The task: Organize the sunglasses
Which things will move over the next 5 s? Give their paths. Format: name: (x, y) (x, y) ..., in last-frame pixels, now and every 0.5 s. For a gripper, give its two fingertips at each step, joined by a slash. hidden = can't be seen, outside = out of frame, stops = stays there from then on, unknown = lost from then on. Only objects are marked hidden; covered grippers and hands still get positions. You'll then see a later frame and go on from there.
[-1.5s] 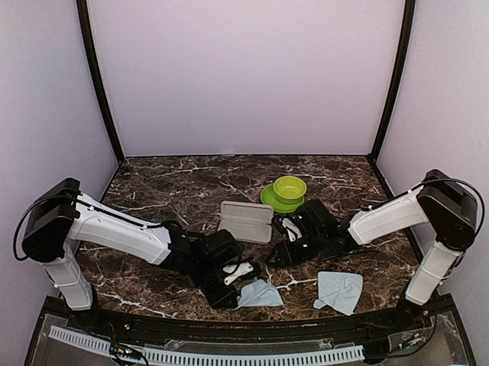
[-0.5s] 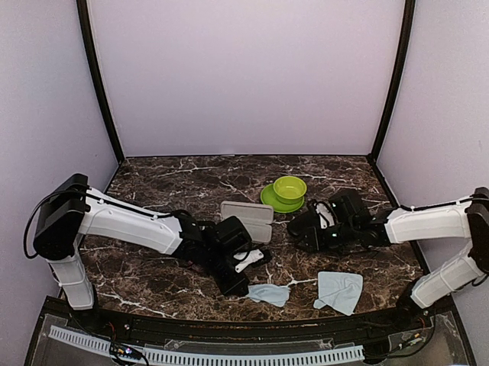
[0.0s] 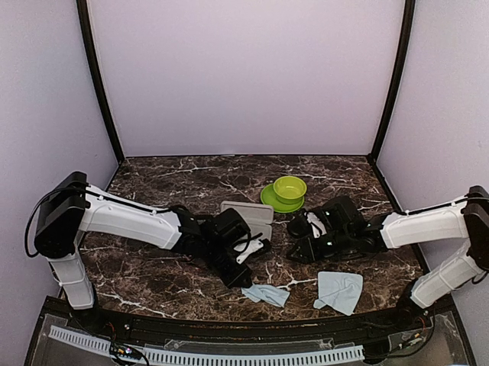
light blue cleaning cloth: (267, 295) (267, 290) (267, 284) (267, 281) (267, 281) (267, 281) (267, 279) (267, 274) (267, 271) (267, 274) (267, 277)
robot's left gripper: (249, 284)/(250, 285) (258, 256)/(259, 256) (257, 259)/(257, 259) (257, 260)/(257, 261) (257, 260)/(257, 261) (257, 260)/(257, 261) (256, 258)/(257, 259) (250, 251)/(251, 251) (250, 253)/(250, 253) (251, 259)/(252, 259) (251, 265)/(252, 266)
robot's right gripper: (288, 256)/(297, 254) (288, 253)/(298, 251) (290, 262)/(300, 259) (287, 264)/(296, 260) (284, 266)/(290, 263) (287, 265)/(289, 263) (288, 260)/(289, 259) (286, 248)/(287, 248) (284, 250)/(284, 250) (286, 255)/(287, 255) (286, 261)/(286, 261)

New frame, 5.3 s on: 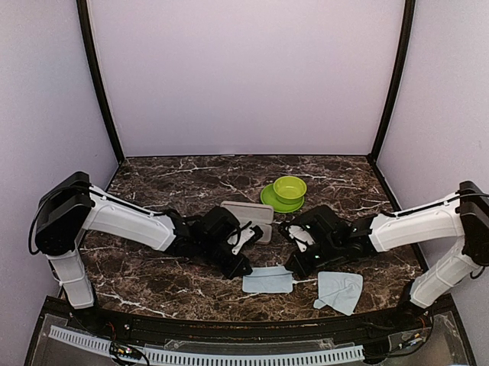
robot's left gripper: (250, 271)/(250, 272) (249, 274)/(249, 275) (249, 275)/(249, 276) (249, 277)/(249, 277) (249, 278)/(249, 278) (247, 278)/(250, 280) (248, 281)/(252, 284) (246, 288)/(250, 292) (245, 289)/(251, 295) (241, 276)/(250, 284) (242, 269)/(250, 275)
robot's right gripper: (286, 267)/(287, 267) (286, 270)/(287, 270) (286, 272)/(287, 272) (286, 274)/(286, 274) (286, 275)/(287, 275) (285, 277)/(286, 277) (287, 281)/(287, 280) (287, 285)/(289, 284) (289, 285)/(292, 283) (287, 272)/(296, 267) (288, 271)/(296, 266)

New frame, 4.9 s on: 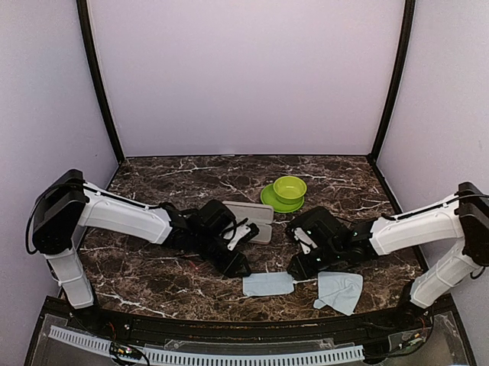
light blue cleaning cloth: (268, 284) (268, 284) (268, 284) (268, 284) (268, 284) (268, 284) (268, 284) (268, 284) (268, 283) (267, 276) (263, 254)
robot's left gripper: (242, 268)/(250, 274) (241, 271)/(249, 277) (242, 272)/(248, 277) (245, 273)/(249, 277) (246, 274)/(248, 276) (248, 274)/(249, 275) (248, 274)/(249, 275) (248, 274)/(249, 275) (249, 274)/(250, 274) (245, 270)/(246, 270) (243, 247)/(244, 248)
robot's right gripper: (288, 270)/(297, 266) (287, 272)/(295, 268) (286, 272)/(292, 268) (286, 272)/(291, 269) (287, 271)/(289, 270) (286, 270)/(290, 268) (287, 271)/(292, 268) (286, 272)/(289, 271) (288, 272)/(288, 272) (287, 262)/(288, 262) (277, 237)/(277, 237)

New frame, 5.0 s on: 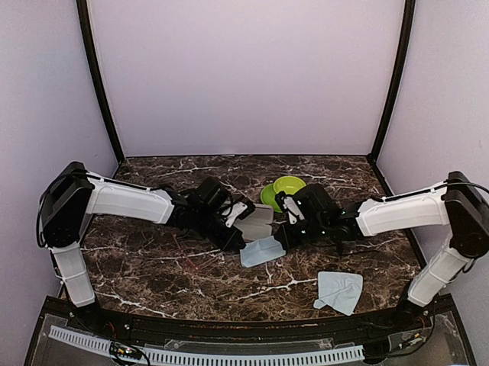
light blue cleaning cloth: (262, 252) (248, 236) (243, 232) stops
robot's left gripper: (243, 245)/(243, 246) (232, 224)/(233, 225) (228, 220)/(228, 221) (228, 220)/(228, 221) (228, 220)/(229, 220) (228, 223)/(229, 223) (229, 221)/(230, 221) (229, 221)/(230, 221) (230, 221)/(230, 221) (228, 220)/(232, 222) (224, 217)/(232, 221)
robot's right gripper: (276, 236)/(277, 236) (267, 228)/(267, 228) (263, 224)/(263, 224) (263, 223)/(264, 222) (263, 222)/(264, 222) (264, 222)/(265, 222) (263, 220)/(264, 220) (263, 221)/(263, 220) (262, 221)/(262, 221) (261, 221)/(264, 221) (265, 223)/(270, 221)

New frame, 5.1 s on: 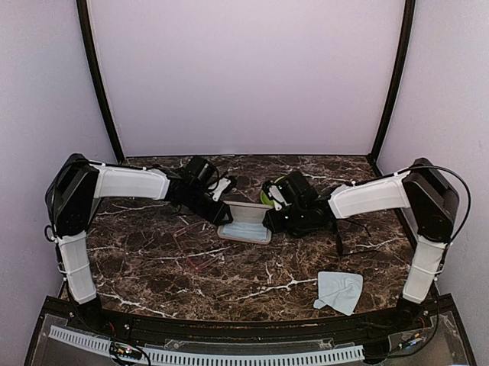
pink translucent sunglasses: (195, 253) (195, 253) (195, 253) (195, 253) (195, 253) (195, 253) (195, 253) (197, 252) (223, 232) (234, 228) (239, 227)
robot's left gripper: (222, 216)/(231, 221) (213, 215)/(227, 222) (204, 215)/(218, 222) (205, 215)/(219, 221) (204, 217)/(218, 224) (208, 245)/(222, 255) (211, 258)/(219, 264) (217, 258)/(218, 259) (237, 232)/(237, 233) (243, 221)/(243, 221) (246, 226)/(246, 226)
robot's right gripper: (265, 223)/(271, 221) (266, 227)/(280, 222) (269, 232)/(279, 230) (267, 232)/(276, 230) (270, 233)/(276, 232) (268, 231)/(278, 228) (271, 231)/(281, 229) (271, 225)/(282, 222) (259, 220)/(272, 216) (261, 210)/(273, 209) (258, 187)/(269, 186)

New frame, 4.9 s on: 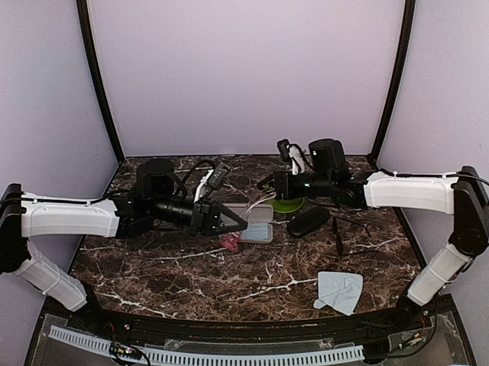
pink translucent sunglasses: (239, 226) (238, 229) (237, 227) (238, 228) (238, 229) (239, 231) (240, 232) (239, 231) (238, 233) (240, 239) (242, 243)
robot's left gripper: (246, 226)/(246, 226) (247, 228)/(247, 228) (245, 225)/(245, 225) (246, 226)/(246, 227) (246, 228)/(246, 229) (247, 228)/(247, 229) (247, 228)/(247, 229) (246, 229)/(246, 230) (243, 229)/(243, 230) (239, 239)/(238, 239) (236, 239)/(234, 240)
robot's right gripper: (258, 187)/(269, 186) (248, 207)/(259, 202) (248, 220)/(260, 213) (248, 220)/(260, 213) (257, 213)/(268, 209) (242, 220)/(251, 216) (233, 231)/(242, 227) (239, 233)/(250, 229) (255, 233)/(266, 228) (257, 250)/(268, 235) (258, 256)/(266, 232)

